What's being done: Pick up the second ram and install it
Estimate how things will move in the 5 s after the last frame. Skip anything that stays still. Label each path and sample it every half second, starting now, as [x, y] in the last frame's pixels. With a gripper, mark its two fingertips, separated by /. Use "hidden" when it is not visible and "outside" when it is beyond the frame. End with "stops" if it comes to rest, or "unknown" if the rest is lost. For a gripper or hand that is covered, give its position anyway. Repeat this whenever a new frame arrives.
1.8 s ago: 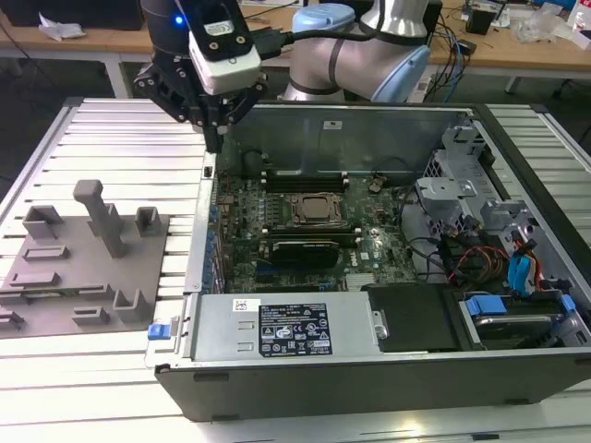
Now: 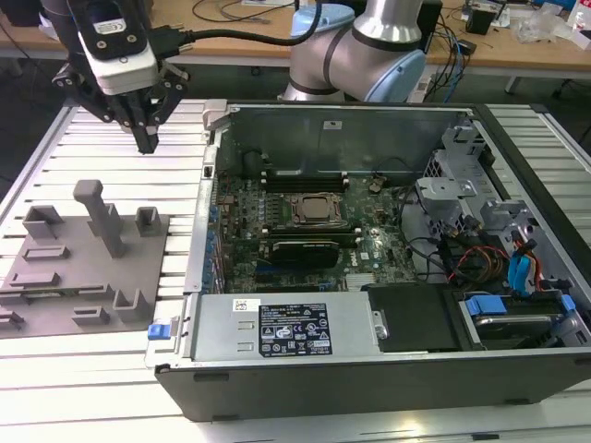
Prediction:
gripper: [149, 150]/[148, 149] [135, 150]/[135, 150] [118, 150]/[117, 150] [91, 150]/[90, 150] [76, 150]/[76, 150] [67, 151]/[66, 151] [53, 151]/[53, 151] [37, 151]/[37, 151] [27, 152]/[26, 152] [17, 163]/[16, 163] [9, 174]/[9, 174]

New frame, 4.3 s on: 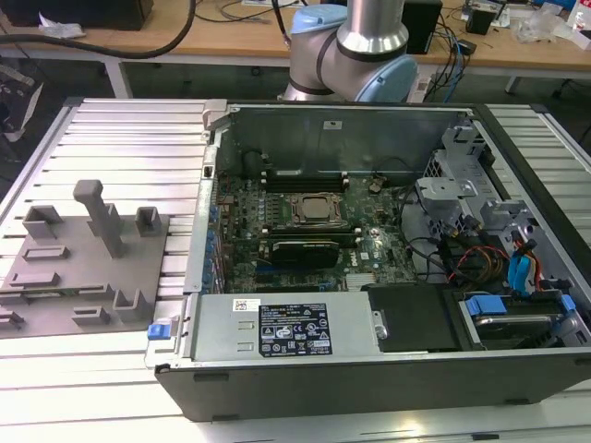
gripper: [20, 158]/[19, 158] [12, 169]/[12, 169] [6, 179]/[5, 179] [1, 188]/outside stops

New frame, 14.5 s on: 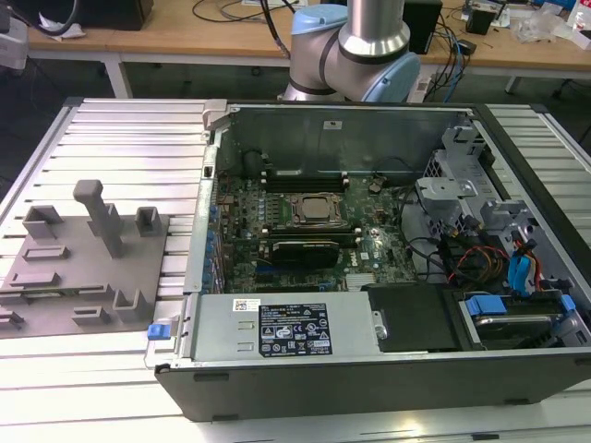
gripper: outside outside outside [1, 193]/outside [4, 200]/outside [5, 203]/outside [7, 205]/outside [8, 207]/outside stops

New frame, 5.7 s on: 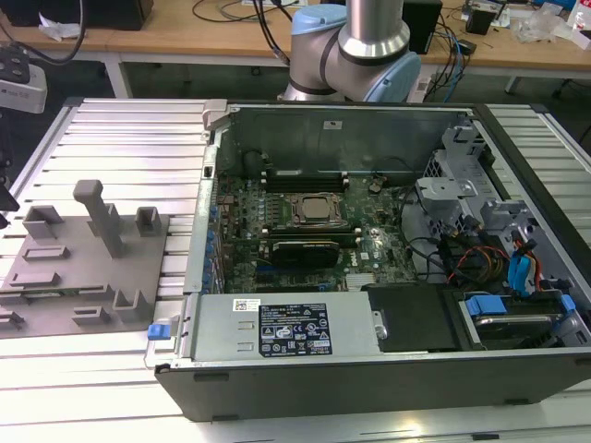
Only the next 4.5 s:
gripper: [11, 211]/[1, 226] [12, 212]/[2, 227] [12, 213]/[3, 228] [13, 214]/[4, 229] [15, 217]/[6, 232] [18, 221]/[8, 235] [20, 227]/[11, 242] [21, 231]/[13, 246] [24, 235]/[15, 249] [25, 236]/[17, 251]

